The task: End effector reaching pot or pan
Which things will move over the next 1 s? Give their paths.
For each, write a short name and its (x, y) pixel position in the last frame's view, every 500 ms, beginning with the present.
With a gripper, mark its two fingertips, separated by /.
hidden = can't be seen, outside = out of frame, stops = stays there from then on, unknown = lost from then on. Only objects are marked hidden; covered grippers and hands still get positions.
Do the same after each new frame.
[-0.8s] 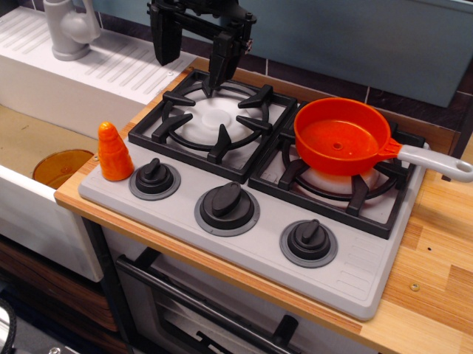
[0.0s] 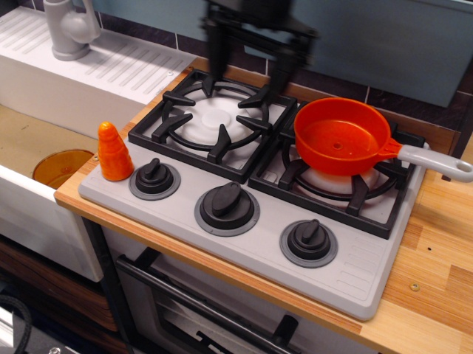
black robot gripper: (217, 80)/(272, 100) (251, 93)/(306, 116) (265, 117)/(319, 136)

